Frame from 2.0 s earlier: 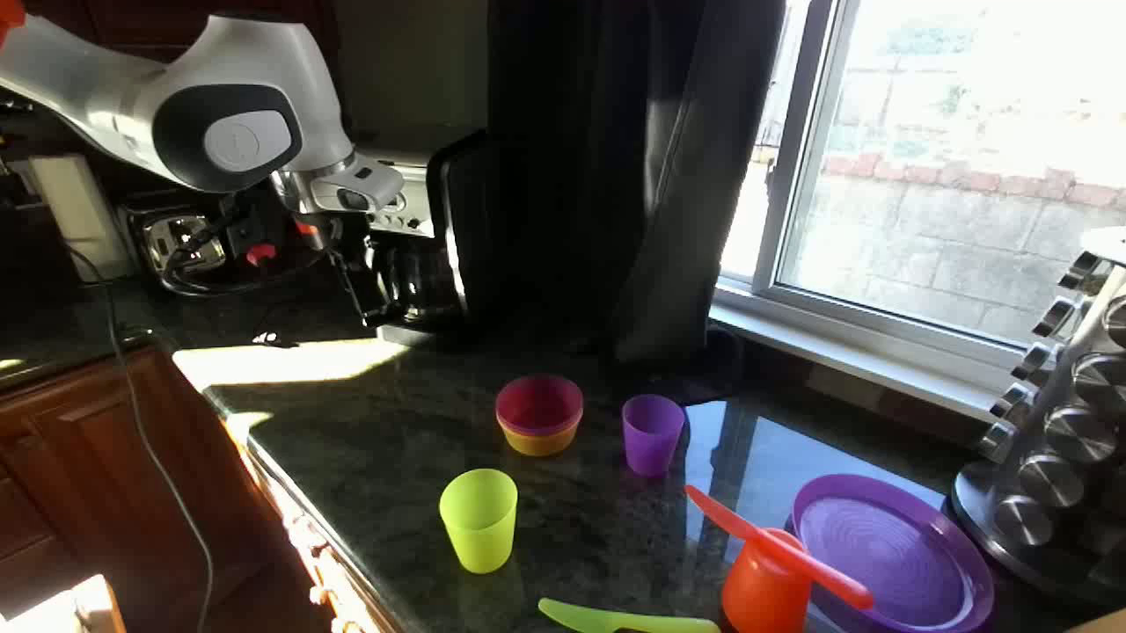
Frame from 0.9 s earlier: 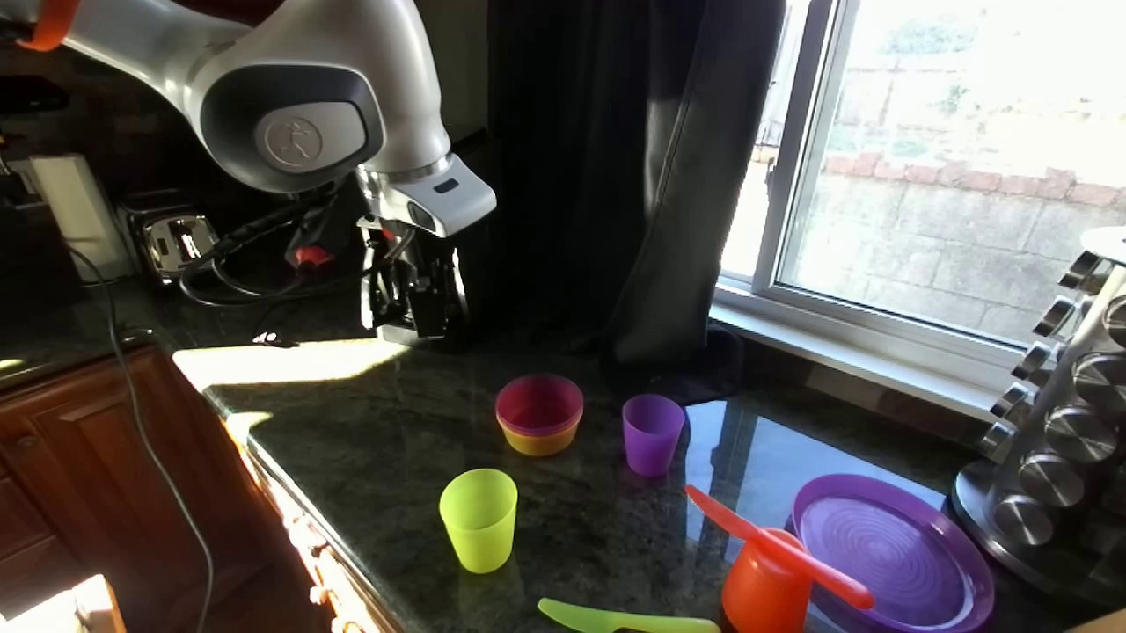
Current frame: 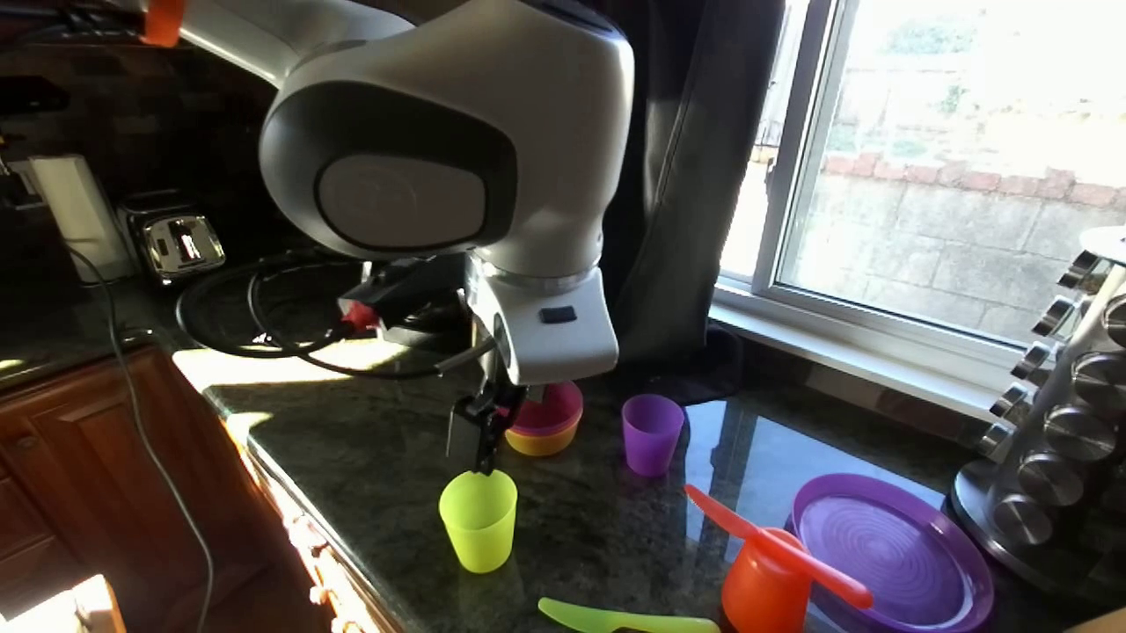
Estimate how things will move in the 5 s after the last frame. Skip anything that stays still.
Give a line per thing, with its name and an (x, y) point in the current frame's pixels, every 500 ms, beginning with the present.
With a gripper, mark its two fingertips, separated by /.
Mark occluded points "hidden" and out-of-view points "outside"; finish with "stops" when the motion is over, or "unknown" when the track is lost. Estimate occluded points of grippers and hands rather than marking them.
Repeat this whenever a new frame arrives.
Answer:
green plastic cup: (479, 519) (479, 519) (479, 519) (479, 519) (479, 519) (479, 519) (487, 498) (496, 476) (505, 454) (515, 472) (530, 505)
gripper: (484, 468)/(532, 403) (499, 518)/(537, 442) (507, 558)/(542, 478) (496, 576)/(533, 500) (483, 580)/(521, 509) (474, 573)/(512, 507) (473, 564)/(507, 510) (487, 534)/(513, 492) (513, 506)/(541, 466) (519, 529)/(557, 493) (527, 551)/(567, 514)

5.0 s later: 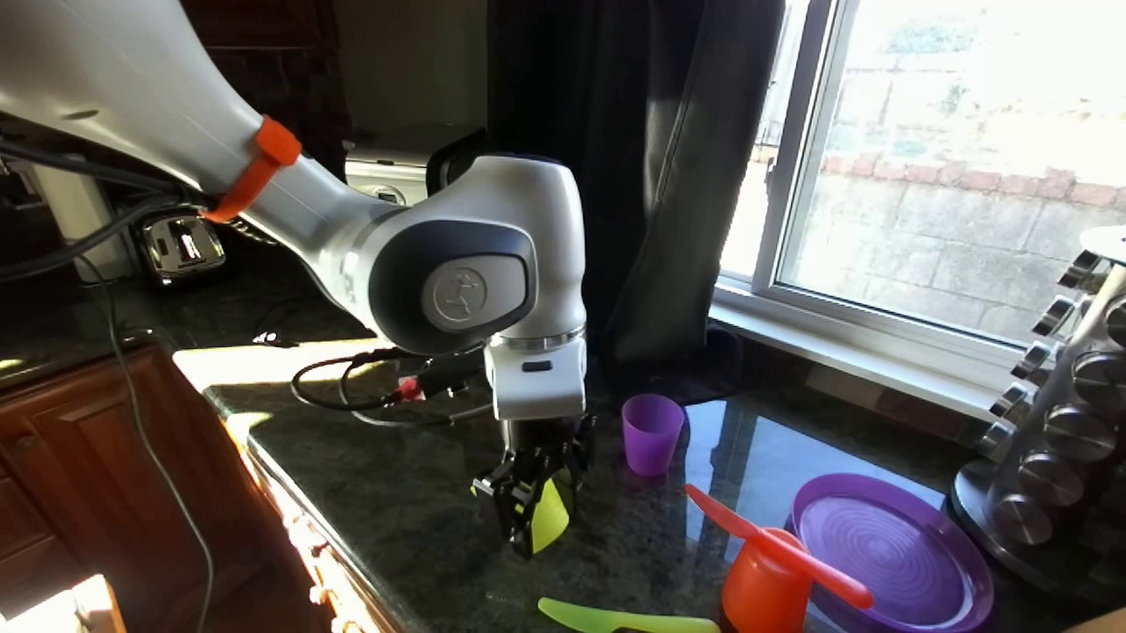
green plastic cup: (530, 505) (527, 510) (519, 510) (506, 498) (513, 494) (516, 491) (513, 492) (508, 493) (505, 493) (506, 480) (509, 470)
gripper: (527, 551)/(567, 514) (525, 557)/(563, 520) (527, 562)/(567, 522) (517, 556)/(570, 504) (505, 547)/(556, 489) (498, 548)/(551, 488) (497, 537)/(551, 479) (502, 529)/(552, 469) (509, 529)/(553, 471) (519, 523)/(548, 483) (529, 504)/(555, 466)

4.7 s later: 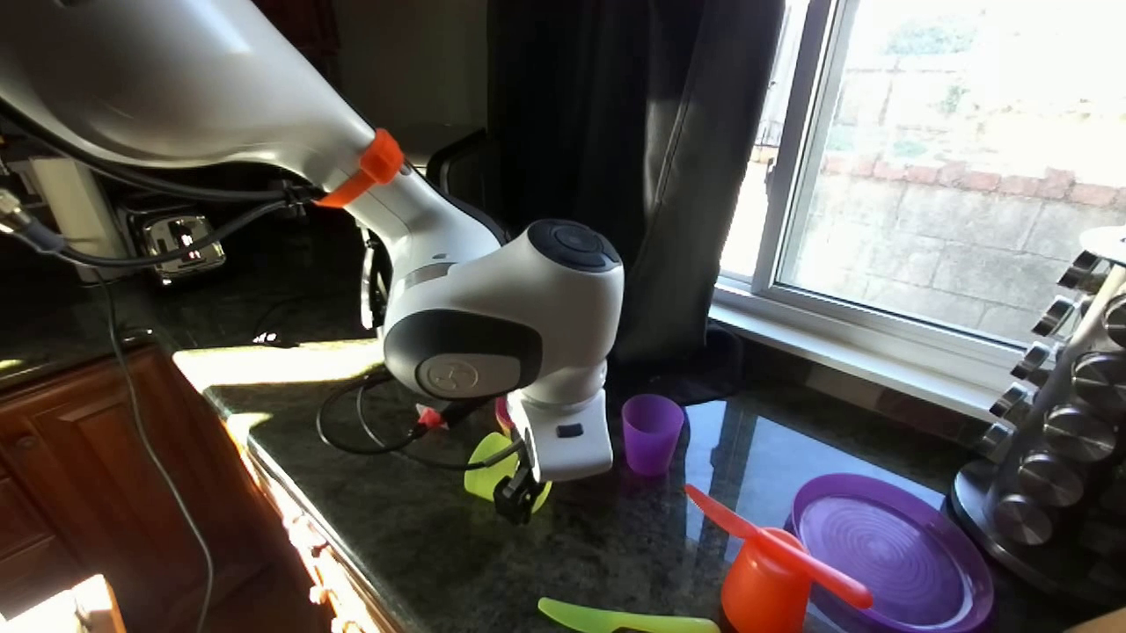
green plastic cup: (507, 475) (511, 468) (513, 472) (515, 482) (513, 514) (523, 520) (541, 516) (554, 512) stops
gripper: (522, 517)/(550, 478) (531, 503)/(556, 463) (541, 505)/(568, 459) (535, 511)/(567, 463) (527, 547)/(566, 498) (536, 544)/(575, 497) (557, 533)/(592, 488) (573, 525)/(604, 482) (576, 511)/(605, 471) (564, 504)/(604, 447) (560, 497)/(605, 440)

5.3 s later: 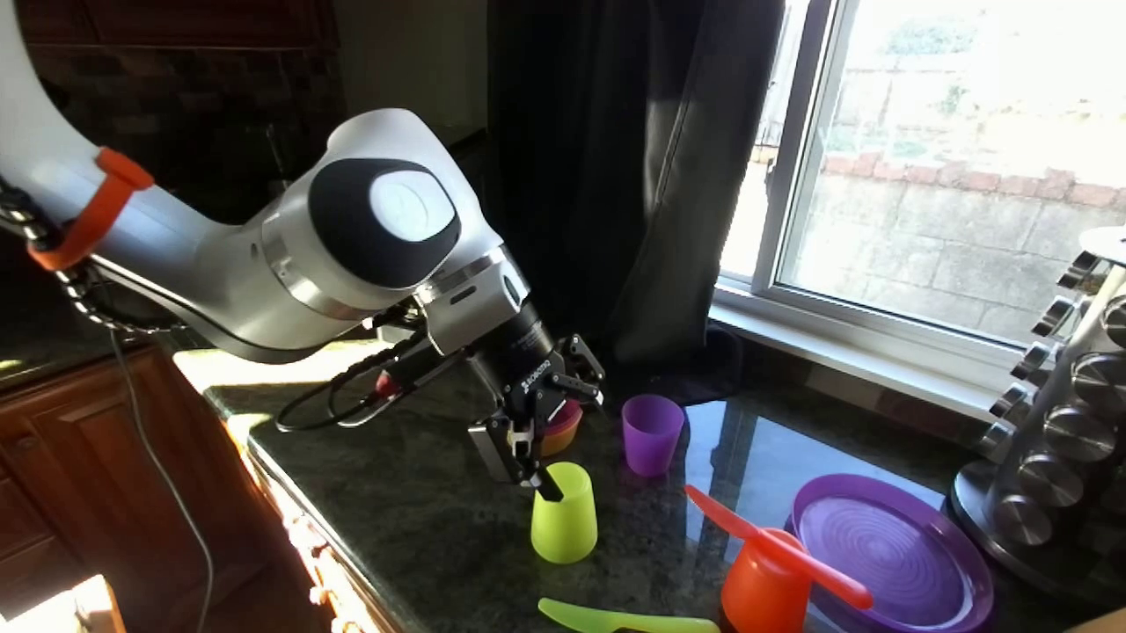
gripper: (559, 493)/(603, 429) (519, 517)/(564, 442) (506, 512)/(552, 436) (522, 540)/(564, 455) (547, 599)/(572, 495) (571, 623)/(581, 515) outside/(603, 540) outside/(611, 560) outside/(615, 565) outside/(618, 565) outside/(623, 569)

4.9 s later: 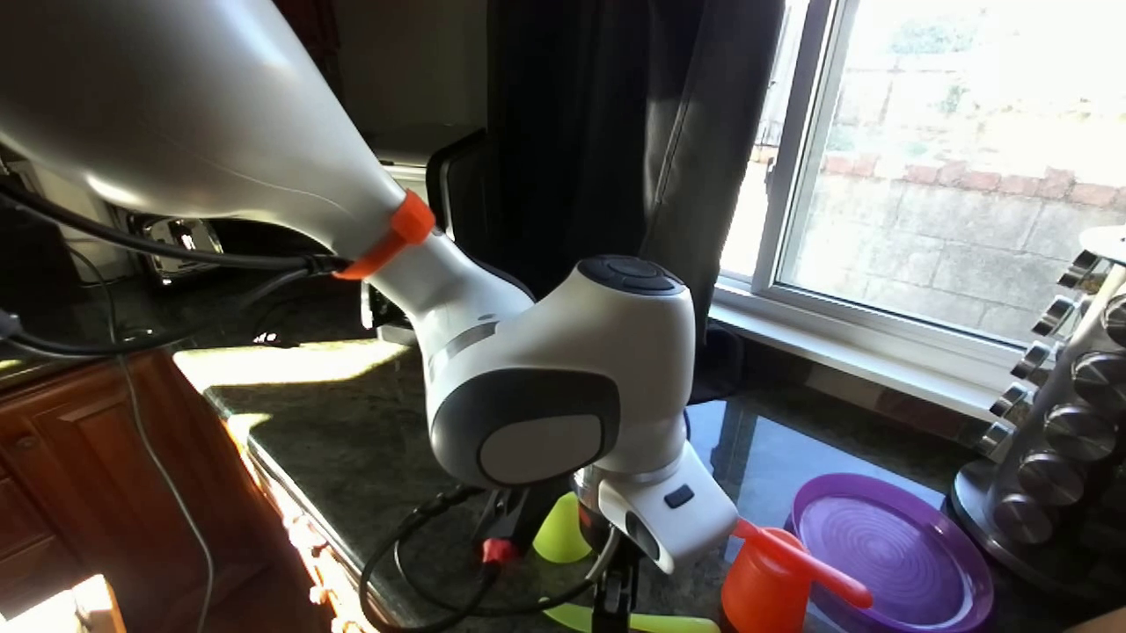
green plastic cup: (563, 513) (563, 513) (563, 513) (563, 513) (567, 499) (569, 492) stops
green plastic knife: (626, 621) (627, 621) (628, 619) (634, 605) (636, 596) (635, 597) (623, 587) (600, 566) (572, 529) (564, 475) (555, 459)
gripper: outside/(622, 568) outside/(627, 573) outside/(628, 576) (626, 614)/(630, 578) (628, 602)/(630, 585) (630, 606)/(632, 590) (624, 591)/(625, 576) (596, 575)/(596, 560) (569, 536)/(568, 522) (566, 484)/(563, 472) (553, 462)/(549, 451)

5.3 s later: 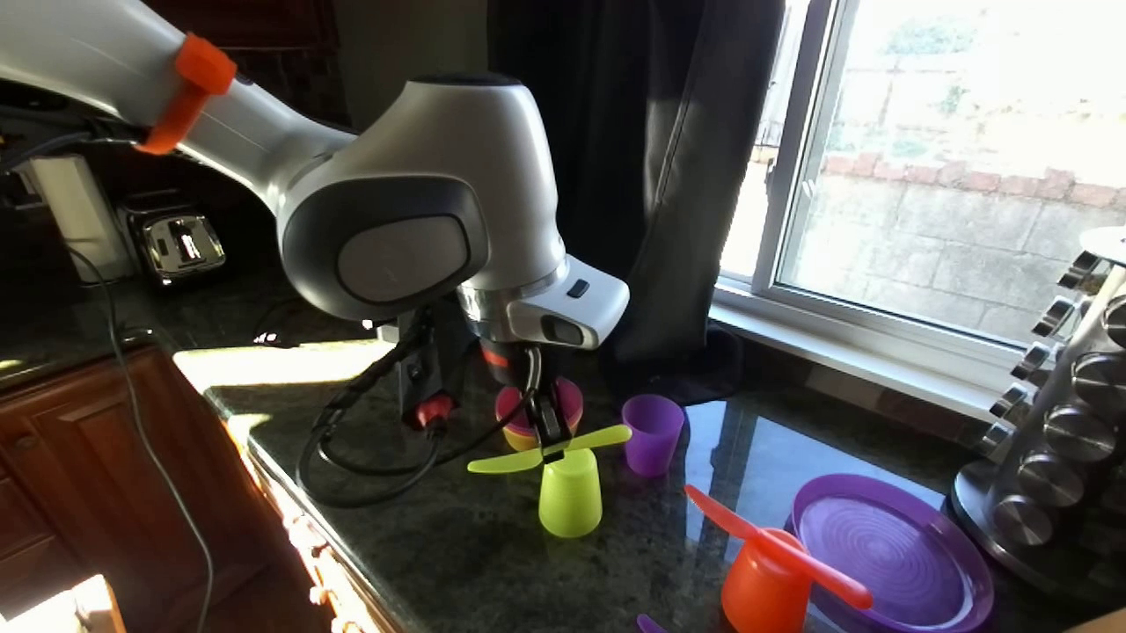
green plastic knife: (551, 450) (565, 447) (573, 449) (572, 452) (570, 450) (570, 450) (571, 450) (574, 450) (591, 460) (629, 484) (646, 520)
gripper: (554, 457)/(550, 446) (569, 454)/(564, 443) (579, 457)/(574, 447) (577, 460)/(572, 449) (575, 458)/(571, 448) (575, 457)/(571, 447) (576, 457)/(572, 447) (579, 457)/(575, 447) (580, 459)/(575, 447) (587, 470)/(569, 431) (591, 465)/(575, 432)

